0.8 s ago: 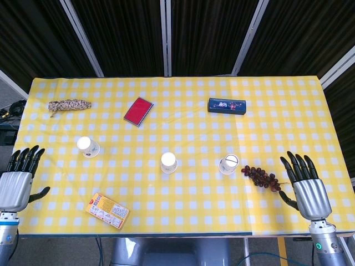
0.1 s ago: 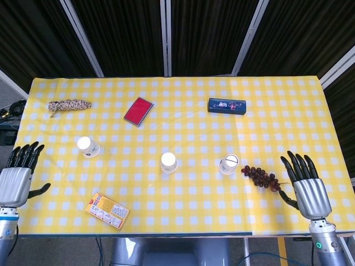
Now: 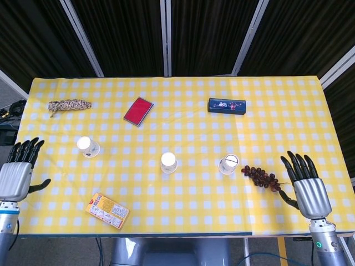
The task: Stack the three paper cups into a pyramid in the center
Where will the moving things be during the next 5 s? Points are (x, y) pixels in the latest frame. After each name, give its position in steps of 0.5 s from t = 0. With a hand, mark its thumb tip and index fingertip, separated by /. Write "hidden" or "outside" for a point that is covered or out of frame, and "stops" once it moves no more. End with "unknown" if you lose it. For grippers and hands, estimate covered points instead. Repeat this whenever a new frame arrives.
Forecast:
white paper cup: (88, 147) (88, 147) (88, 147) (88, 147) (89, 148) (113, 154) (139, 160) (156, 164) stops
white paper cup: (169, 163) (169, 163) (169, 163) (169, 163) (169, 163) (169, 163) (171, 163) (175, 162) stops
left robot hand: (50, 180)/(44, 141) (59, 158)/(60, 136) (74, 152)/(78, 131) (79, 154)/(83, 136) (81, 151)/(85, 136) (104, 156)/(110, 141) (130, 161)/(137, 147) (148, 165)/(156, 150) (141, 164)/(149, 141) (101, 170)/(106, 139) (63, 179)/(61, 144)
right robot hand: (280, 191)/(281, 157) (281, 190)/(284, 155) (283, 189)/(286, 154) (283, 188)/(287, 154) (283, 190)/(287, 155) (285, 189)/(289, 154) (288, 188)/(294, 152) (292, 186)/(300, 150) (293, 186)/(301, 150) (281, 187)/(283, 152) (255, 183)/(251, 153)

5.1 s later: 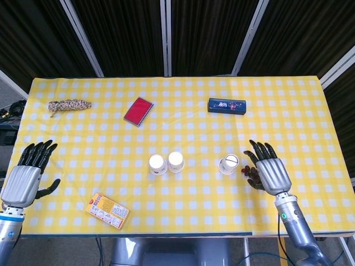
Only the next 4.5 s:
white paper cup with black line: (229, 165) (229, 165) (229, 165) (228, 165) (213, 161) (179, 157) (167, 162) (168, 159) (168, 157) (169, 156)
left robot hand: (59, 180)/(57, 145) (60, 180)/(58, 145) (61, 180)/(59, 145) (62, 180)/(59, 144) (60, 179)/(58, 144) (58, 178)/(55, 142) (56, 175)/(51, 139) (55, 175)/(50, 139) stops
right robot hand: (248, 180)/(244, 152) (238, 175)/(233, 150) (236, 171)/(232, 150) (234, 169)/(230, 152) (220, 166)/(216, 150) (187, 162)/(180, 144) (174, 166)/(167, 149) (174, 164)/(168, 147) (175, 163)/(165, 142) (206, 161)/(197, 132)

